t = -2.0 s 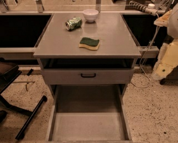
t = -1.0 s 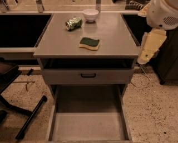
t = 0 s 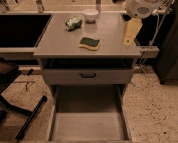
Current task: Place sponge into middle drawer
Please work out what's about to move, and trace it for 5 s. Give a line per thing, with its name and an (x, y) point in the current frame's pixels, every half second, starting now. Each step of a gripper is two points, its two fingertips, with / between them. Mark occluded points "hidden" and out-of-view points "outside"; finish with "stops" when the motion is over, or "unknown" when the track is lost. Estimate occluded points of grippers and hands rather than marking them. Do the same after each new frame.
robot gripper: (125, 47)/(123, 6) (114, 44)/(115, 7) (104, 40)/(106, 7) (98, 41)/(100, 9) (94, 42)/(97, 12) (92, 43)/(95, 15) (90, 44)/(95, 19) (92, 45)/(97, 21) (95, 46)/(100, 23) (93, 49)/(99, 26) (92, 50)/(97, 27)

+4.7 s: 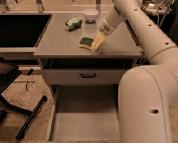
green and yellow sponge: (89, 44) (89, 44) (89, 44) (89, 44) (89, 44) (99, 41) (105, 47) (106, 53) (106, 55) (105, 58) (102, 70)
robot gripper: (93, 50)/(98, 27) (91, 50)/(96, 28) (89, 51)/(94, 29) (88, 51)/(92, 31) (88, 49)/(91, 37) (100, 46)/(102, 34) (106, 52)/(107, 39) (108, 59)/(106, 46) (107, 60)/(105, 48) (106, 64)/(105, 51) (104, 76)/(102, 62)

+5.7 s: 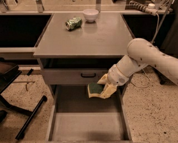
green and yellow sponge: (99, 90) (99, 92) (97, 100) (92, 108) (88, 108) (89, 115) (90, 124) (90, 121) (90, 117) (88, 117) (87, 116)
robot gripper: (101, 97)/(98, 83) (101, 99)/(97, 84) (98, 108)/(95, 93) (93, 115)/(91, 100) (90, 116)/(87, 102) (90, 122)/(88, 108) (90, 131)/(91, 116) (90, 128)/(91, 114) (90, 124)/(91, 111) (87, 123)/(89, 111) (86, 122)/(88, 111)

